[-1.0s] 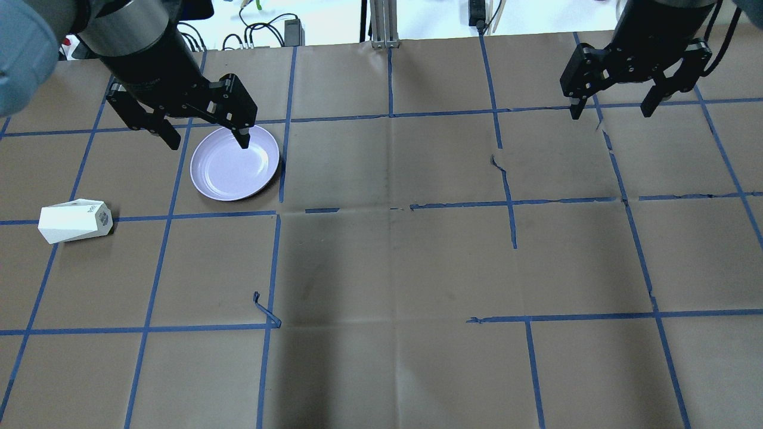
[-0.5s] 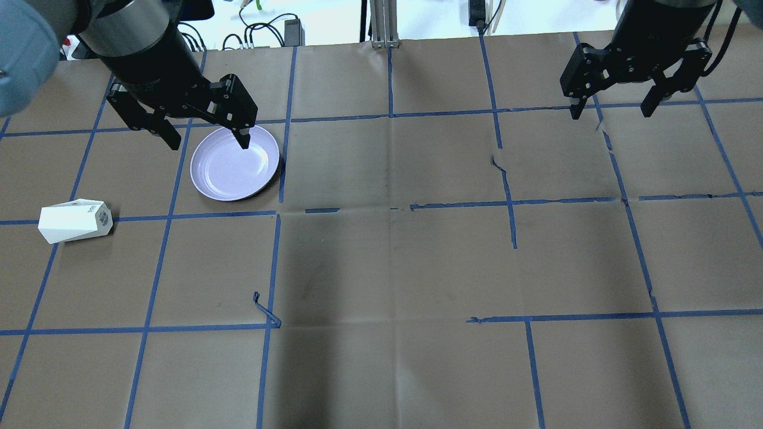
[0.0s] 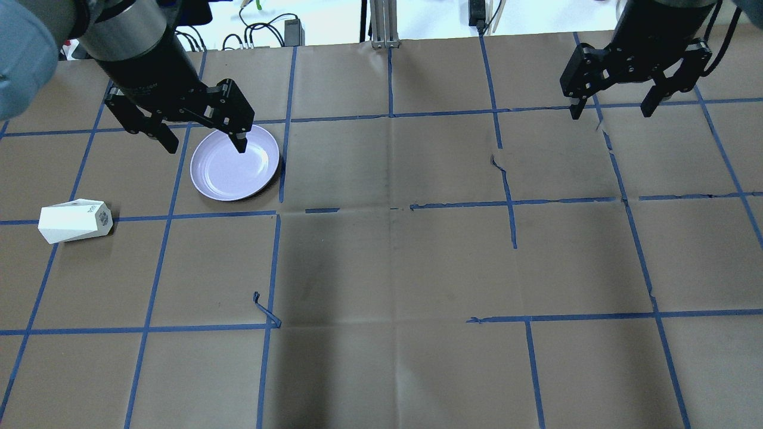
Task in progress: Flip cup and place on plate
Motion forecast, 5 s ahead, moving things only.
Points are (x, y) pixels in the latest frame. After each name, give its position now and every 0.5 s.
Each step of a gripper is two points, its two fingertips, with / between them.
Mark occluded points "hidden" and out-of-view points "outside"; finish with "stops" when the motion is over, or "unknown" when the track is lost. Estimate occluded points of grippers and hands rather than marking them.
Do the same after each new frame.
robot's left gripper: (177, 147)/(240, 146) (83, 136)/(142, 135) outside/(4, 154) outside outside outside (3, 220)/(6, 211) (30, 222)/(25, 210) (48, 225)/(37, 209) (55, 226)/(43, 210) (59, 218)/(54, 211)

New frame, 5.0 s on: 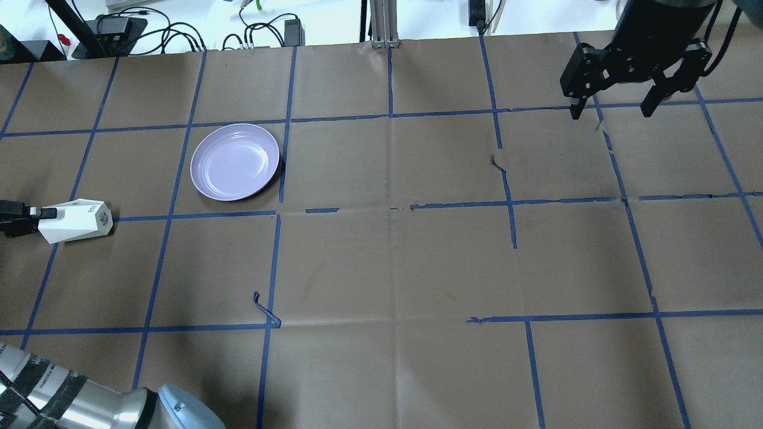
white faceted cup: (75, 222) (68, 217) (39, 199) (23, 176) (73, 124) (156, 105) (214, 125) (228, 148) stops
robot's left gripper: (59, 218)/(54, 211) (54, 210)/(53, 209) (23, 190)/(22, 189) (2, 156)/(2, 155) (67, 110)/(68, 109) (174, 91)/(176, 91) (229, 118)/(231, 118) (241, 142)/(243, 143) (239, 147)/(247, 149) (216, 134)/(250, 142) (187, 123)/(235, 132)

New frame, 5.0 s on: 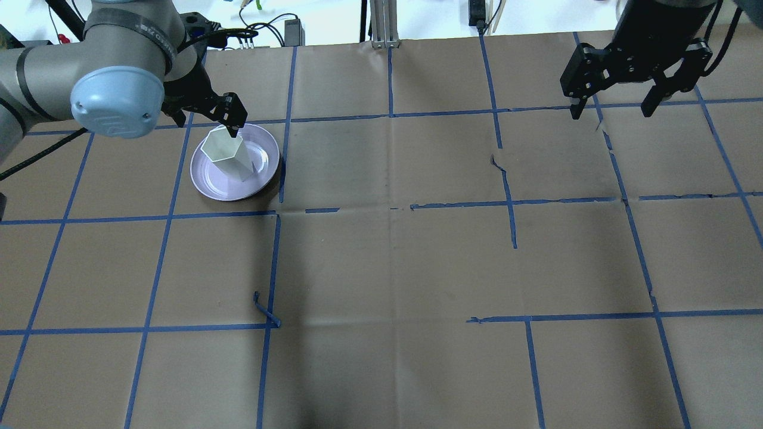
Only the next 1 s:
robot's left gripper: (187, 123)/(235, 132) (191, 123)/(247, 124) (194, 129)/(255, 125)

